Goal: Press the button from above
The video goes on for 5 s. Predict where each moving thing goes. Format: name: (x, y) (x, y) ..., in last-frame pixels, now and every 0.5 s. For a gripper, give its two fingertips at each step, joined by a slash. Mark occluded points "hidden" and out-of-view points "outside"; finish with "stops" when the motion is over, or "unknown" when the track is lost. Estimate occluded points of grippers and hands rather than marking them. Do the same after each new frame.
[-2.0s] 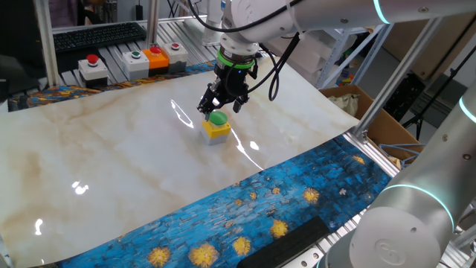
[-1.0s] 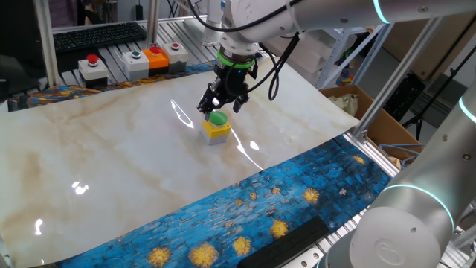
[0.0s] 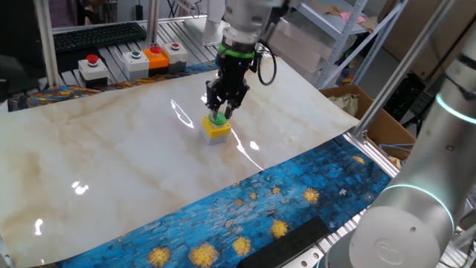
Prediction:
gripper: (212, 119)/(226, 118) (220, 117)/(220, 117) (221, 118)/(221, 118) (220, 116)/(220, 116) (219, 114)/(219, 114) stops

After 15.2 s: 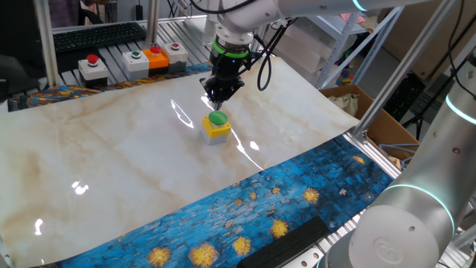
gripper: (214, 109)/(214, 109) (214, 109)/(214, 109) (214, 108)/(214, 108) (213, 106)/(213, 106) (212, 102)/(212, 102) (213, 99)/(213, 99) (216, 99)/(216, 99) (217, 100)/(217, 100) (216, 105)/(216, 105) (214, 109)/(214, 109) (214, 113)/(214, 113)

